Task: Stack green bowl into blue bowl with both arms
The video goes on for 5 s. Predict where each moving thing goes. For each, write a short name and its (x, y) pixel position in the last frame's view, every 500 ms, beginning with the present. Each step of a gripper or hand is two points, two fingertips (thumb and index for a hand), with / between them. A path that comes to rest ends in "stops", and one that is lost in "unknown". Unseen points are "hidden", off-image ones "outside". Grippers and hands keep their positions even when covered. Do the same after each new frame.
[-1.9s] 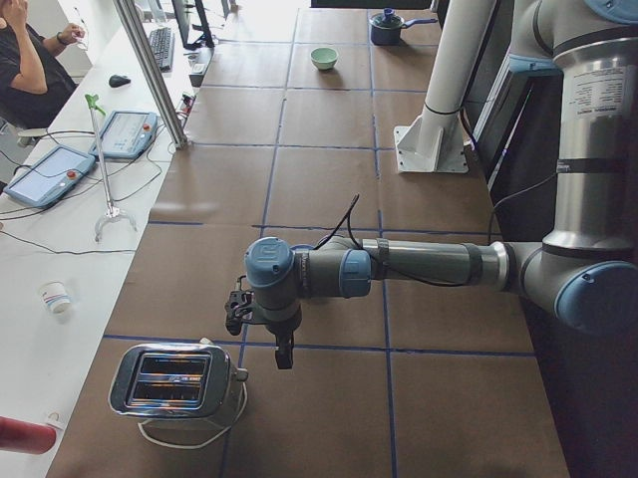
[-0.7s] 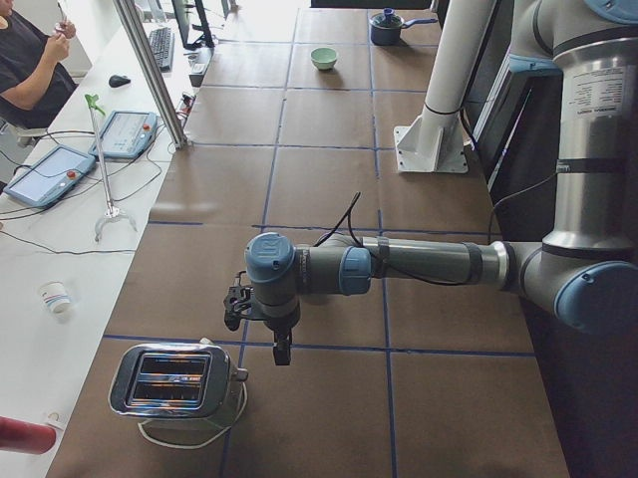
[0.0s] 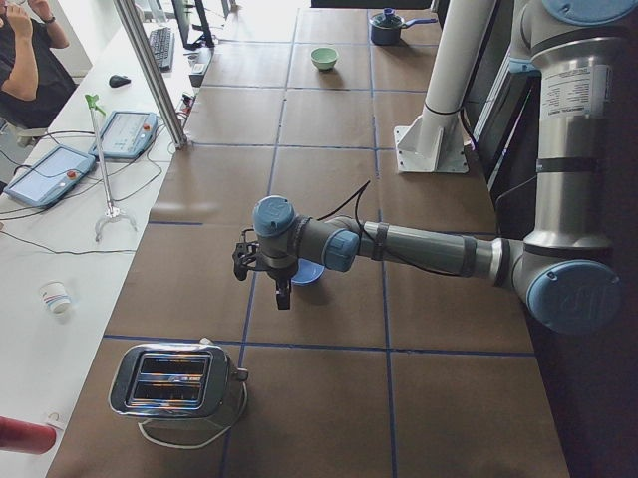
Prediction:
blue bowl: (304, 266) (304, 266) (302, 255) (295, 221) (289, 187) (293, 165) (306, 152) (318, 139) stops
hand on the left: (10, 9)/(16, 5) (25, 17)/(32, 16) (42, 32)/(50, 33) (63, 61)/(71, 64) (84, 90)/(92, 95) (94, 103)/(102, 109) stops
robot's left gripper: (287, 305)/(288, 274) (303, 292)/(301, 264) (308, 296)/(306, 273) (310, 280)/(309, 278) (299, 222)/(299, 221) (312, 153)/(312, 152) (325, 144)/(325, 143) (327, 149)/(325, 146) (319, 147)/(312, 128) (314, 145)/(308, 125) (314, 148)/(308, 128)
robot's right gripper: (315, 1)/outside (315, 0)/outside outside outside outside outside outside outside outside (315, 14)/(317, 8) (323, 38)/(325, 31)

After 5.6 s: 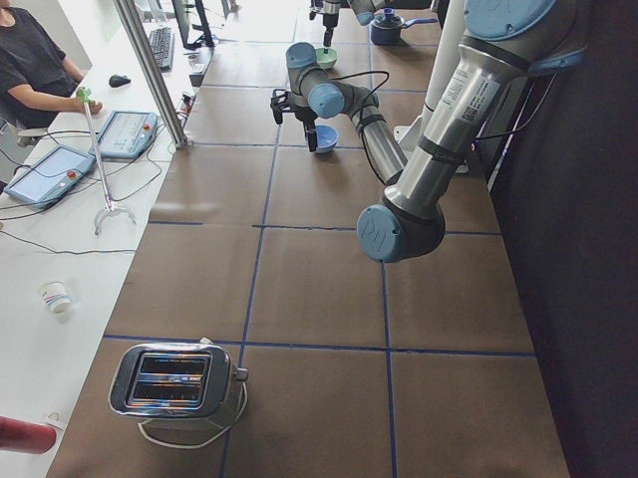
green bowl: (324, 58) (322, 57) (321, 57) hidden hidden hidden hidden hidden (322, 136) stops
robot's left gripper: (313, 151)/(309, 130) (314, 155)/(310, 135) (314, 156)/(309, 136) (314, 161)/(309, 141) (314, 168)/(309, 148) (310, 184)/(304, 165) (303, 203)/(299, 184) (299, 218)/(297, 198) (295, 228)/(295, 206) (283, 265)/(290, 239) (277, 322)/(288, 289)
robot's right gripper: (327, 52)/(329, 46) (326, 54)/(327, 51) (322, 51)/(322, 51) (302, 57)/(302, 57) (302, 87)/(303, 87) (318, 114)/(318, 114) (324, 122)/(324, 122) (317, 118)/(320, 117) (304, 102)/(310, 98) (304, 78)/(306, 69) (302, 40)/(301, 32)

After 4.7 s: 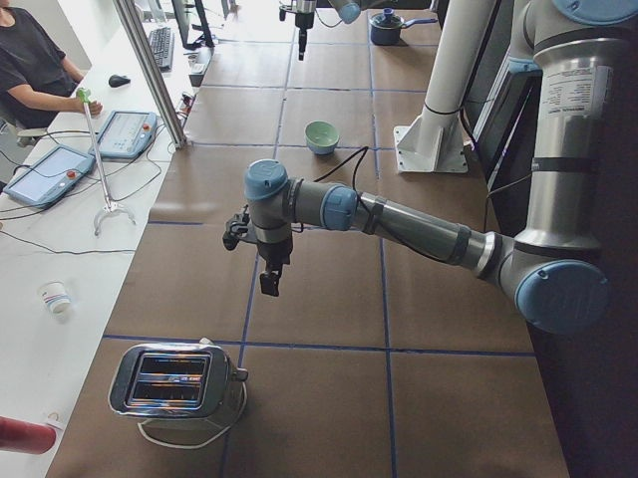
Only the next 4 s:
robot's left gripper: (276, 292)/(287, 263) (286, 336)/(295, 302) (303, 359)/(308, 322) stops
robot's right gripper: (302, 61)/(302, 52) (306, 28)/(304, 21) (315, 15)/(314, 8) (316, 9)/(315, 3) (319, 1)/outside outside stops

